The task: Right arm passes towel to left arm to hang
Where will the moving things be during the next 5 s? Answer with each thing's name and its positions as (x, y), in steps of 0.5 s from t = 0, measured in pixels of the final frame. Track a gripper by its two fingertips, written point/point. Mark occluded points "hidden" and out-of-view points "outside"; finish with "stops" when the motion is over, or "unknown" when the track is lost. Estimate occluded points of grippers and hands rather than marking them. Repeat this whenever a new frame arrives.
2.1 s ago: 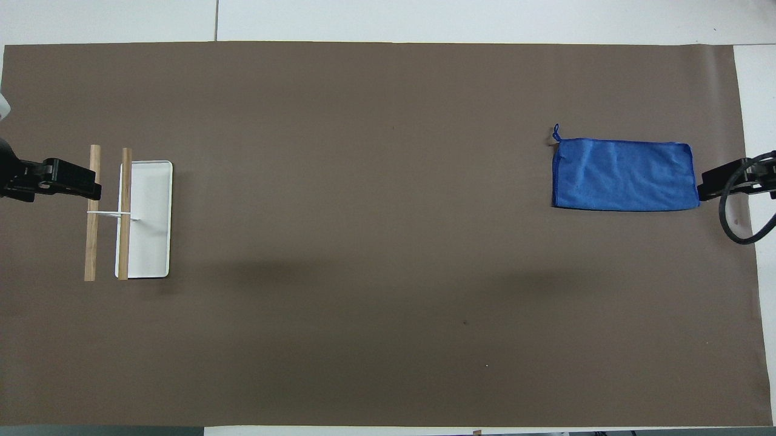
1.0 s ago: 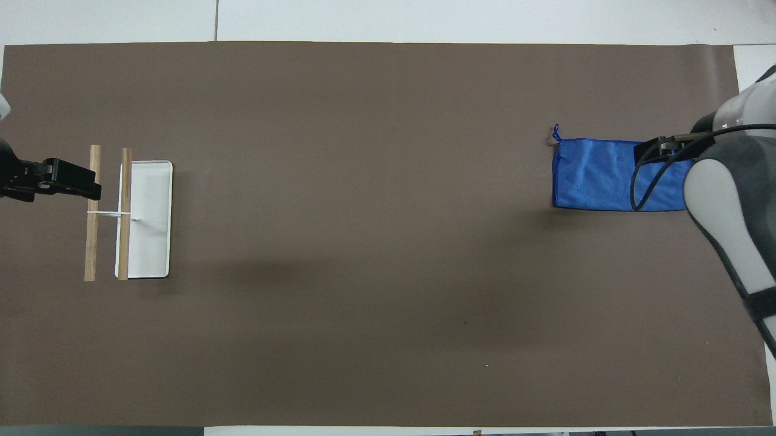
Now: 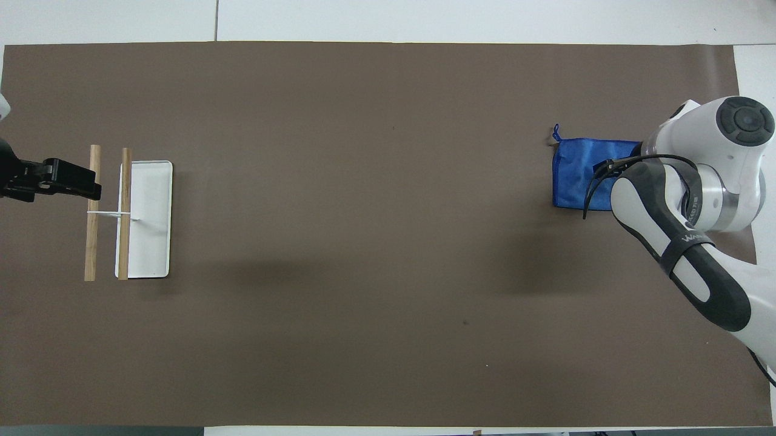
blue towel: (624, 174) (624, 174) (613, 173) (578, 172) (483, 182) (367, 199) (296, 206) (280, 211) (281, 212) (283, 210) (270, 201)
robot's left gripper: (94, 192)/(31, 195) (94, 192)/(31, 195) (94, 192)/(31, 195) (94, 192)/(31, 195) (94, 191)/(31, 194) (144, 168)/(95, 191) (240, 146)/(212, 188) (274, 155)/(252, 198) (282, 161)/(265, 202) (285, 179)/(283, 184) (270, 170)/(269, 170)
robot's right gripper: (639, 170)/(599, 175) (640, 176)/(602, 181) (619, 179)/(615, 180) (595, 159)/(594, 159) (492, 165)/(491, 164) (379, 164)/(378, 163) (294, 181)/(293, 179) (289, 184)/(288, 182) stops

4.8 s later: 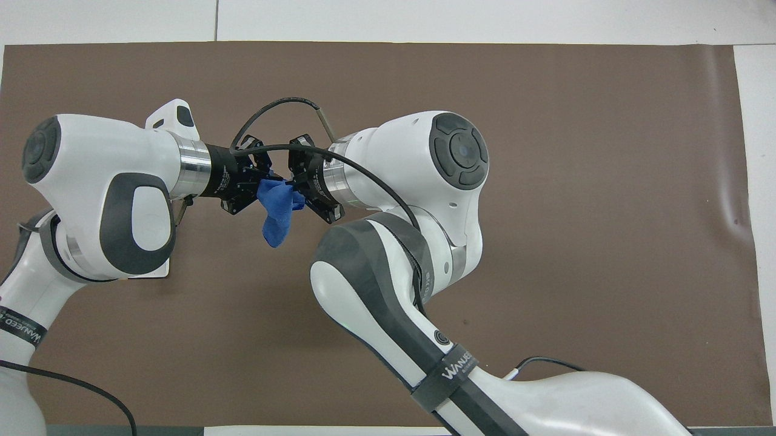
blue towel: (279, 208) (253, 186) (200, 182) (123, 197) (95, 205) (95, 207) (109, 208) (124, 207) stops
robot's left gripper: (277, 176)/(277, 176) (228, 154)/(227, 155) (154, 148)/(154, 149) (46, 179)/(47, 180) (5, 192)/(5, 193) outside outside/(0, 219) outside (45, 146)/(3, 180) (44, 151)/outside (82, 187)/(19, 190)
robot's right gripper: (290, 185)/(289, 183) (306, 193)/(289, 161) (443, 161)/(398, 136) (629, 138)/(574, 129) (758, 160)/(689, 155) (769, 186)/(700, 181) (761, 195)/(692, 192) (768, 197)/(699, 192) (769, 193)/(700, 189) stops

